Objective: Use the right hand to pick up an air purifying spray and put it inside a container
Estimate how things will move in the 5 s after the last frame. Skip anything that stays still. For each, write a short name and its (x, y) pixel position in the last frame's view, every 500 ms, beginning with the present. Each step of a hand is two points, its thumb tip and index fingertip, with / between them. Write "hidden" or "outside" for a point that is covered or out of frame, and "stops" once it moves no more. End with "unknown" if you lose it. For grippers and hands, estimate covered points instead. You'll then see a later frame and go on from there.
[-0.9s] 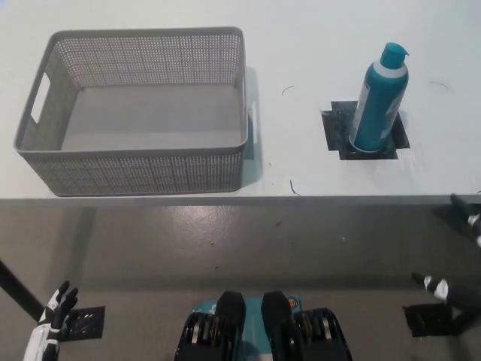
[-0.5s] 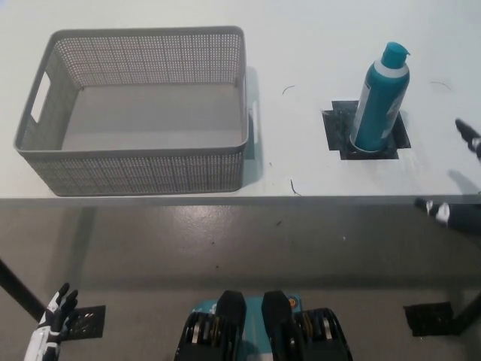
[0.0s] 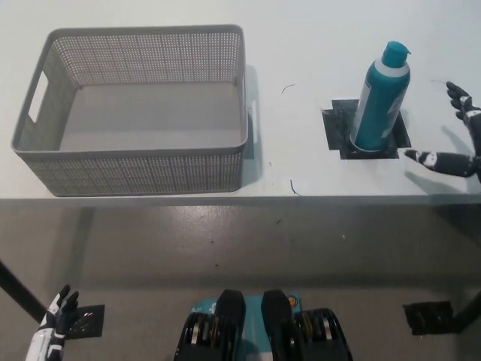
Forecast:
teal air purifying spray can: (380, 99) (380, 99) (374, 96) (371, 89) (392, 59) (370, 0) (271, 0) (223, 41) (207, 67) (208, 105) (208, 105)
left robot hand: (69, 346)/(77, 293) (87, 313)/(77, 292) (83, 330)/(75, 291) (85, 314)/(86, 281) (88, 319)/(89, 287) (90, 319)/(89, 287) (92, 318)/(91, 287) (94, 316)/(92, 284) stops
right robot hand: (405, 153)/(448, 83) (365, 133)/(410, 69) (347, 130)/(391, 80) (346, 92)/(389, 69) (371, 50)/(417, 48) outside outside (188, 58)/(235, 26) (180, 76)/(226, 43) (183, 105)/(201, 38) (210, 60)/(224, 0)

